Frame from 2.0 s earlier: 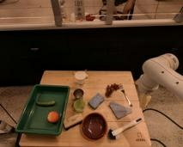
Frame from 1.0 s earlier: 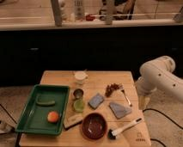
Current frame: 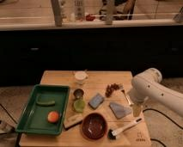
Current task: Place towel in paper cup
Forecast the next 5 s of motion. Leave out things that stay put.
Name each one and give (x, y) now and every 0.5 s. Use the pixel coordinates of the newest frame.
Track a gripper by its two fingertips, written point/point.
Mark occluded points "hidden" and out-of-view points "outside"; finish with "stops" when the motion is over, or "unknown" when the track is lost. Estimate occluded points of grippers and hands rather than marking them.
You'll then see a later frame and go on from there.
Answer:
robot's right gripper: (135, 117)/(127, 97) (133, 119)/(125, 100) (130, 121)/(122, 102) (129, 122)/(120, 103) (128, 122)/(119, 104) (128, 123)/(118, 104) (127, 123)/(118, 105) stops

